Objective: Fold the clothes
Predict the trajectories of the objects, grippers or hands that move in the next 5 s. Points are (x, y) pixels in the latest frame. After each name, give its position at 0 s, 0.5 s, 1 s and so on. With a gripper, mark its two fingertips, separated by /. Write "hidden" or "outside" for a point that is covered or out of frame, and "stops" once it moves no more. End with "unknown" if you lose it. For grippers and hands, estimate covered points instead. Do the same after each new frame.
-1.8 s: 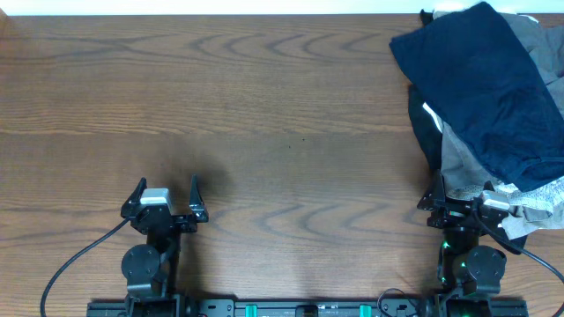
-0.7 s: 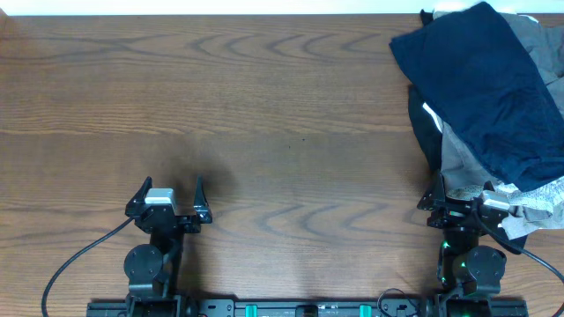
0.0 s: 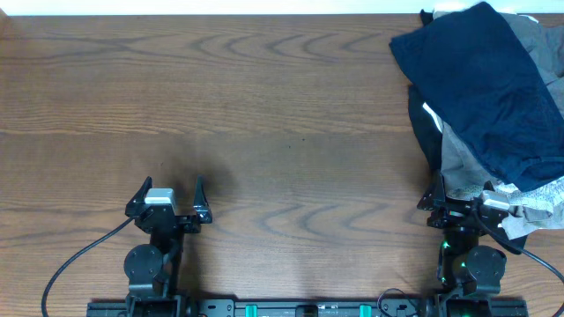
navy blue shorts: (487, 94) (487, 94) (487, 94) (487, 94) (487, 94) (487, 94) (487, 94) (487, 94) (461, 93) (361, 100) (292, 110)
robot's left gripper: (154, 177)/(201, 177) (154, 177)/(201, 177) (160, 172)/(207, 175) (162, 159)/(209, 164) (165, 128)/(210, 129) (179, 122)/(220, 122) (181, 121)/(222, 121) (181, 121)/(222, 121) (181, 119)/(221, 120) (150, 118)/(191, 111) (139, 122)/(180, 112)
robot's right gripper: (438, 171)/(485, 181) (438, 171)/(485, 181) (434, 167)/(483, 174) (439, 144)/(492, 148) (429, 103)/(481, 105) (445, 101)/(487, 104) (439, 114)/(470, 113) (441, 113)/(458, 111) (448, 104)/(448, 104) (329, 71)/(329, 71) (278, 119)/(294, 106)

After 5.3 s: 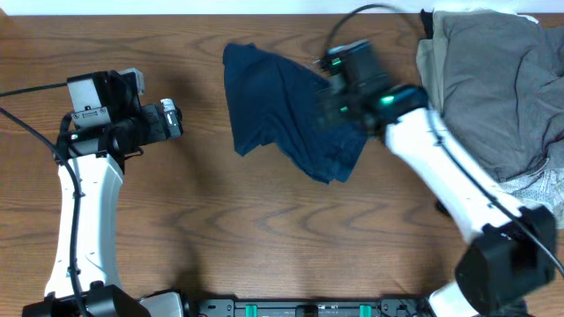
navy blue shorts: (293, 110) (293, 110) (293, 110) (294, 110) (294, 109) (288, 113) (269, 132) (256, 149) (256, 159) stops
robot's left gripper: (139, 122)/(180, 113) (152, 121)/(193, 117) (210, 117)/(249, 135) (204, 113)/(244, 131) (202, 113)/(242, 130) (165, 108)/(209, 114) (85, 102)/(134, 87) (69, 110)/(116, 89) (72, 108)/(119, 88) (133, 98)/(179, 96) (203, 127)/(240, 141)
robot's right gripper: (321, 104)/(347, 96) (350, 124)/(376, 125) (361, 108)/(381, 110) (357, 116)/(373, 119) (363, 112)/(377, 114) (361, 115)/(361, 115) (271, 100)/(271, 100) (228, 163)/(229, 163) (282, 146)/(301, 133) (321, 170)/(338, 164) (325, 184)/(333, 182)

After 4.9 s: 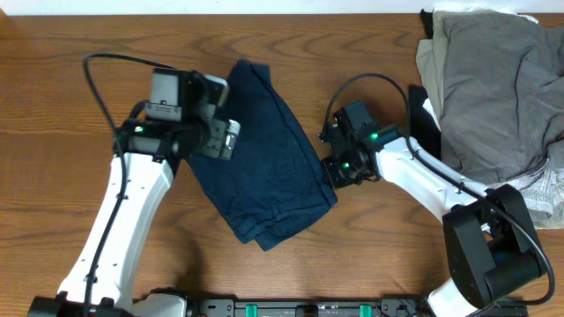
navy blue shorts: (256, 159) (256, 159) (254, 160) (262, 114) (269, 124) (270, 125) (271, 125) (271, 125) (271, 125) (269, 125) (266, 79)
robot's left gripper: (198, 121)/(236, 135) (204, 127)/(241, 142) (205, 124)/(241, 139) (186, 97)/(226, 107) (202, 122)/(239, 130) (214, 175)/(246, 173) (224, 197)/(251, 196) (234, 206)/(253, 206) (248, 200)/(257, 201) (244, 201)/(244, 201) (165, 86)/(166, 86)
robot's right gripper: (325, 180)/(332, 178) (320, 188)/(331, 185) (317, 187)/(317, 187) (289, 95)/(289, 95) (301, 87)/(301, 87) (306, 87)/(306, 87) (311, 85)/(311, 85) (312, 85)/(312, 85) (312, 84)/(312, 84) (313, 81)/(313, 81) (366, 42)/(366, 42)

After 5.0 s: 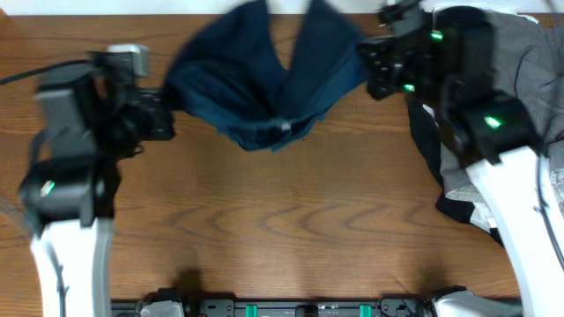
navy blue shorts: (266, 79) (273, 119) (277, 152) (275, 142) (278, 116) (279, 104) stops
robot's left gripper: (165, 86)/(166, 86) (116, 90)/(117, 90) (113, 132)/(115, 132) (145, 82)/(146, 82) (173, 44)/(174, 44) (168, 42)/(205, 34) (168, 109)/(207, 98) (173, 148)/(212, 138) (170, 144)/(209, 134) (218, 162)/(252, 168) (229, 168)/(254, 175)
robot's right gripper: (366, 42)/(366, 42) (442, 50)/(442, 50) (447, 90)/(447, 90) (380, 44)/(380, 44) (350, 19)/(350, 19) (321, 20)/(359, 16) (336, 73)/(377, 71) (321, 129)/(352, 122) (308, 163)/(331, 152) (320, 148)/(345, 141) (326, 143)/(352, 138)

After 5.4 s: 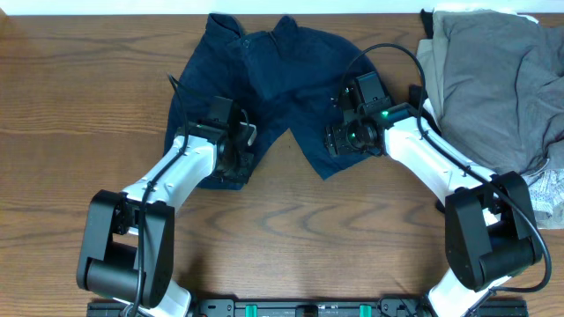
navy blue shorts: (279, 100) (279, 101) (279, 101) (278, 119) (274, 138) (269, 145) stops
robot's left gripper: (239, 172)/(243, 173) (234, 170)/(249, 175) (237, 174)/(245, 176) (233, 182)/(234, 182) (222, 197)/(230, 198) (217, 170)/(240, 172) (201, 139)/(224, 138) stops
robot's right gripper: (325, 143)/(351, 137) (325, 143)/(351, 137) (325, 142)/(351, 137) (327, 147)/(352, 142) (326, 160)/(350, 156) (315, 120)/(340, 114) (331, 75)/(358, 69) (297, 35)/(321, 23) (251, 69)/(270, 56) (269, 35)/(270, 35) (259, 63)/(272, 49)

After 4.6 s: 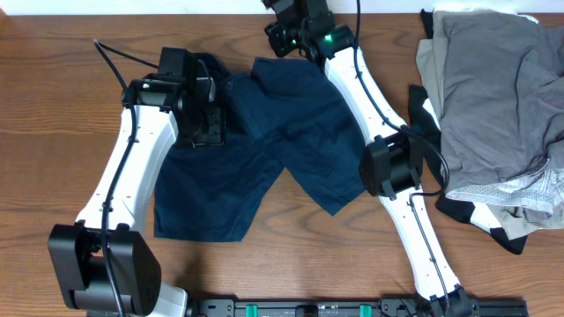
robot's left gripper: (201, 136)/(224, 135) (200, 136)/(224, 135) (199, 136)/(223, 135) (199, 136)/(223, 135) (191, 136)/(216, 135) (155, 137)/(179, 130) stops
robot's right gripper: (267, 29)/(269, 27) (257, 71)/(270, 56) (258, 77)/(267, 66) (276, 46)/(276, 46) (270, 97)/(272, 95) (283, 107)/(284, 107) (306, 75)/(314, 71) (273, 71)/(284, 56) (272, 77)/(282, 63) (274, 69)/(274, 69) (298, 41)/(298, 41)

